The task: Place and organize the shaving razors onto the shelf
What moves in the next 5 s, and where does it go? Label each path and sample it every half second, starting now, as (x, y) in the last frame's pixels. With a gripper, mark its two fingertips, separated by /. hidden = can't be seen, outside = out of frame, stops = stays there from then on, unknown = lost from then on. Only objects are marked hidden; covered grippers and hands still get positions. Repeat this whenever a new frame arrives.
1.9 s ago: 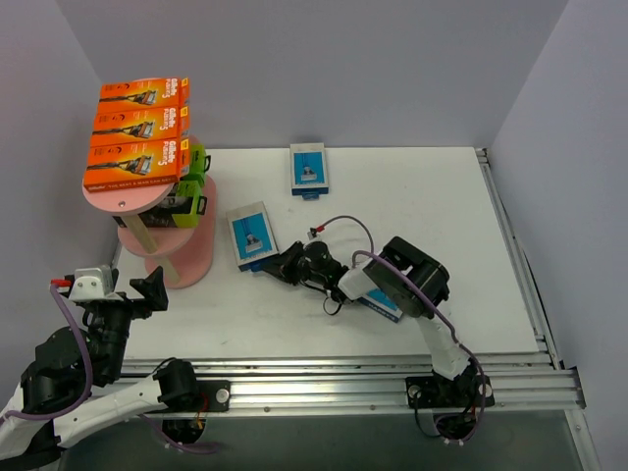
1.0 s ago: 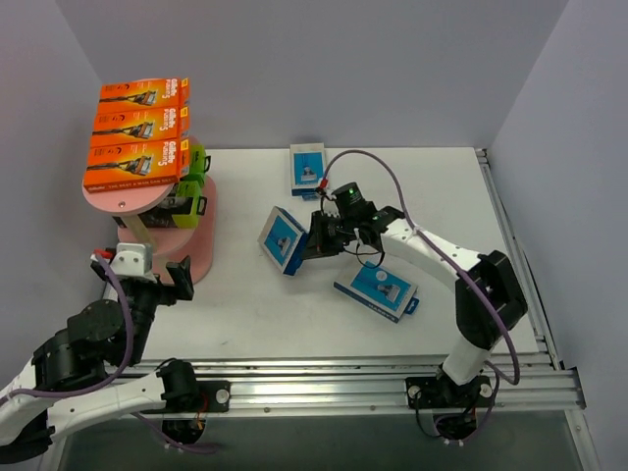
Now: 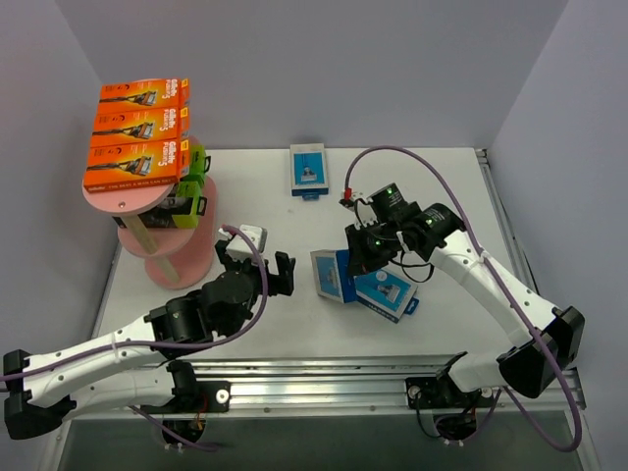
blue razor box: (334, 276) (340, 275) (338, 270) (329, 270) (315, 263) (315, 263) (315, 263) (315, 263) (315, 263) (312, 263) (293, 252)
robot's left gripper: (255, 249)/(293, 257) (268, 241)/(302, 244) (273, 242)/(306, 245) (267, 244)/(299, 247) (263, 245)/(295, 247) (254, 250)/(286, 252) (243, 251)/(276, 254) (220, 258)/(253, 263) (212, 262)/(247, 268) (191, 266)/(227, 271) (129, 271)/(168, 272)
robot's right gripper: (347, 272)/(347, 272) (358, 272)/(358, 272) (349, 259)/(349, 259) (333, 257)/(333, 257) (326, 255)/(329, 254) (322, 253)/(328, 250) (316, 237)/(327, 232) (311, 240)/(321, 235) (310, 243)/(315, 241) (309, 242)/(309, 242) (293, 230)/(293, 230)

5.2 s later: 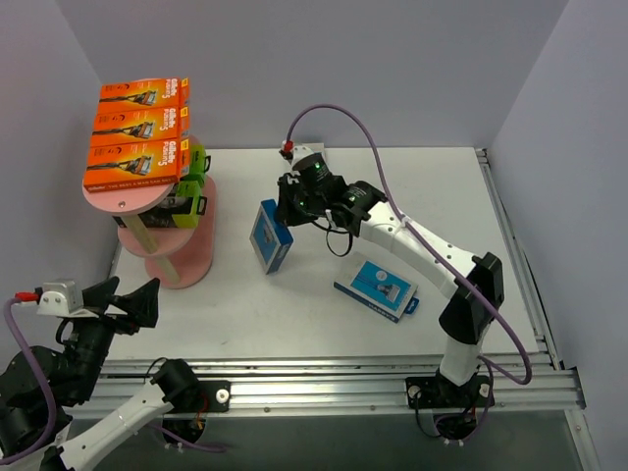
blue razor box: (271, 236) (242, 220) (222, 215) (211, 223) (205, 230) (203, 221) (200, 211) (200, 204) stops
robot's left gripper: (117, 276)/(157, 277) (124, 278)/(162, 282) (125, 277)/(162, 281) (125, 276)/(162, 281) (125, 276)/(162, 281) (131, 270)/(170, 274) (135, 270)/(174, 275) (139, 269)/(179, 275) stops
robot's right gripper: (275, 216)/(275, 216) (248, 200)/(248, 200) (232, 196)/(232, 196) (230, 207)/(230, 207) (234, 216)/(234, 216) (234, 212)/(234, 212) (233, 203)/(233, 203) (233, 197)/(233, 197) (228, 188)/(232, 193) (229, 189)/(241, 200) (235, 198)/(246, 207)

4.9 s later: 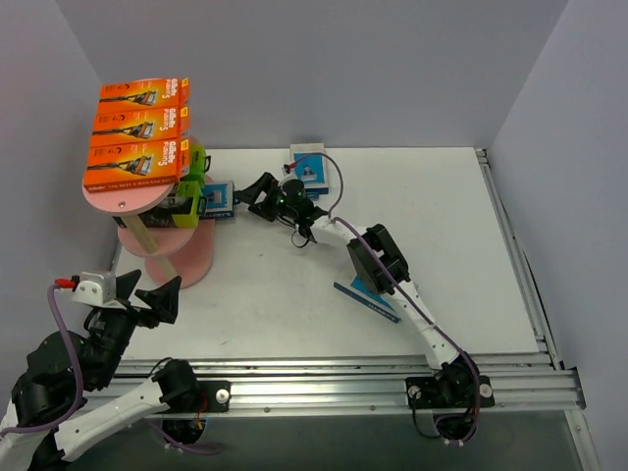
robot's left gripper: (140, 269)/(179, 275) (140, 269)/(179, 275) (140, 269)/(179, 275) (140, 269)/(179, 275) (141, 269)/(180, 276) (143, 270)/(182, 276) (143, 270)/(182, 276) (143, 270)/(182, 276) (146, 269)/(185, 277) (181, 251)/(222, 265) (265, 258)/(299, 278)
robot's right gripper: (234, 196)/(246, 206) (236, 208)/(243, 214) (234, 211)/(239, 214) (228, 199)/(233, 203) (226, 199)/(231, 202) (220, 199)/(225, 202) (219, 198)/(224, 201) (218, 192)/(223, 195) (232, 197)/(240, 201) (261, 165)/(271, 171) (344, 177)/(353, 185)

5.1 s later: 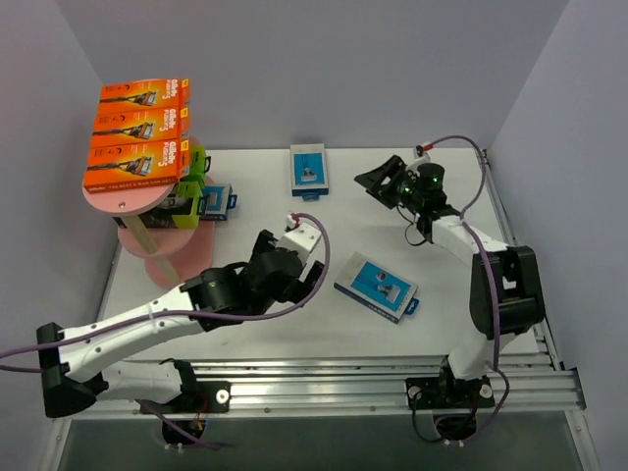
robot's left gripper: (273, 257)/(306, 277) (282, 248)/(314, 258) (268, 240)/(297, 247) (254, 215)/(282, 220) (246, 206)/(273, 210) (243, 204)/(271, 208) (242, 205)/(270, 209) (238, 204)/(266, 209) (237, 203)/(265, 208) stops
robot's right gripper: (356, 178)/(365, 187) (397, 191)/(405, 200) (394, 194)/(402, 204) (394, 192)/(401, 201) (398, 192)/(404, 202) stops

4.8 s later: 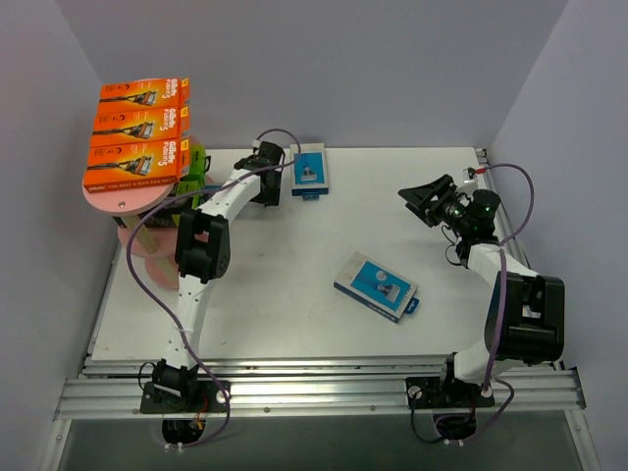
robot's left gripper: (236, 200)/(264, 204) (235, 199)/(263, 202) (235, 197)/(263, 201) (232, 197)/(260, 201) (229, 196)/(257, 200) (228, 195)/(255, 200) (228, 195)/(255, 200) (240, 198)/(267, 206) (266, 212)/(294, 224) (231, 197)/(268, 207) (203, 225)/(241, 232)
robot's right gripper: (402, 193)/(407, 202) (402, 192)/(407, 202) (402, 192)/(407, 202) (402, 192)/(407, 202) (403, 192)/(408, 202) (403, 192)/(408, 202) (404, 192)/(410, 201) (404, 193)/(410, 203) (393, 202)/(400, 212) (342, 206)/(351, 216) (311, 202)/(320, 213)

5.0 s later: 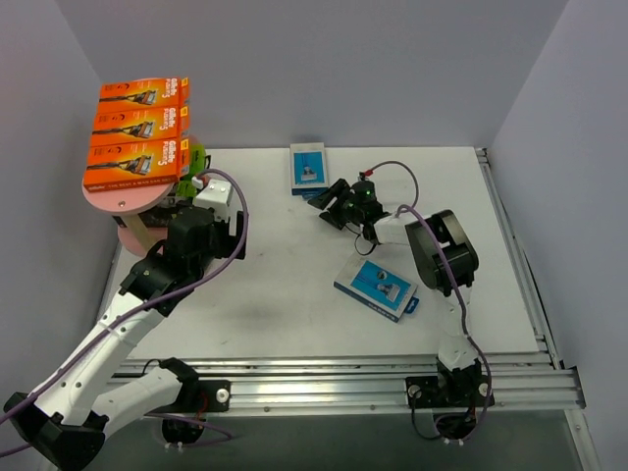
blue razor box: (308, 170) (308, 170) (308, 170) (305, 172) (293, 192) (269, 253) (269, 283) stops
robot's right gripper: (311, 202)/(319, 212) (309, 190)/(315, 200) (311, 191)/(313, 196) (310, 193)/(310, 194) (303, 214)/(303, 214) (301, 269)/(301, 269) (306, 291)/(313, 292) (309, 258)/(316, 259) (311, 282)/(317, 284) (317, 299)/(323, 302) (311, 301)/(317, 305)

